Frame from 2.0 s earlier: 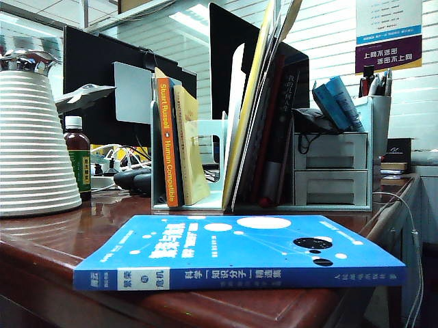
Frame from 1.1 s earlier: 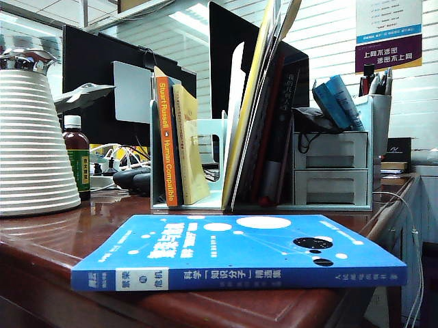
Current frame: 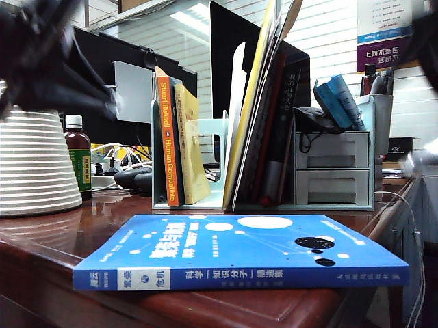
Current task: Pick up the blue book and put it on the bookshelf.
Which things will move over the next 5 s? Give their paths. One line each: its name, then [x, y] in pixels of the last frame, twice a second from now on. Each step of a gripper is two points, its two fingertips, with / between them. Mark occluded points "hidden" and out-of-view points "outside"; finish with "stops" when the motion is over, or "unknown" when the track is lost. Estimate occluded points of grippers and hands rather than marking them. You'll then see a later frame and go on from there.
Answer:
blue book: [237, 250] [237, 250] [237, 250] [237, 250] [225, 246] [209, 227] [198, 175] [182, 104] [157, 48] [120, 11] [108, 6]
robot's left gripper: [118, 107]/[121, 102] [121, 122]/[125, 118] [120, 121]/[124, 117] [120, 121]/[123, 117] [120, 122]/[123, 117] [121, 118]/[125, 114] [124, 69]/outside [76, 24]/outside [47, 13]/outside outside outside
robot's right gripper: [357, 89]/[400, 157] [368, 199]/[428, 264] [339, 215]/[392, 281] [342, 238]/[373, 273] [343, 252]/[352, 264] [319, 204]/[326, 215] [292, 140]/[296, 150] [272, 72]/[274, 82] [244, 5]/[246, 15] outside outside

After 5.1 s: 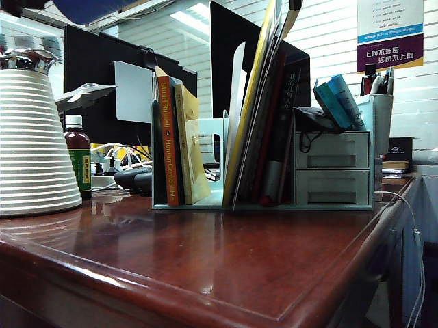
blue book: [107, 7] [104, 10] [101, 3] [99, 1] hidden [170, 1] [170, 7] [177, 37] [189, 84] [195, 97] [202, 125]
robot's left gripper: outside outside [91, 10]/outside outside outside outside outside [168, 22]/[172, 18] [180, 69]/[185, 67] [193, 67]/[198, 66] [185, 50]/[227, 41]

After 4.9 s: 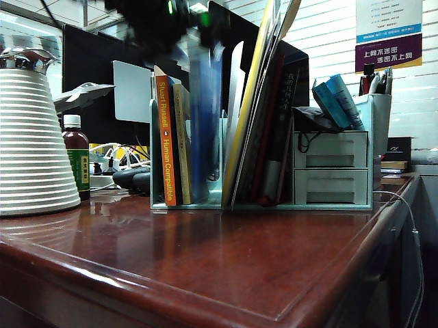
blue book: [203, 122] [197, 136] stops
robot's left gripper: [190, 55]/[223, 48] outside [182, 3]/[184, 2] outside [84, 72]/[86, 71] [94, 72]/[96, 71] outside outside outside stops
robot's right gripper: outside outside outside outside [417, 32]/[417, 32] [417, 36]/[417, 36] [417, 37]/[417, 37] [418, 39]/[418, 39] [418, 40]/[418, 40] outside outside

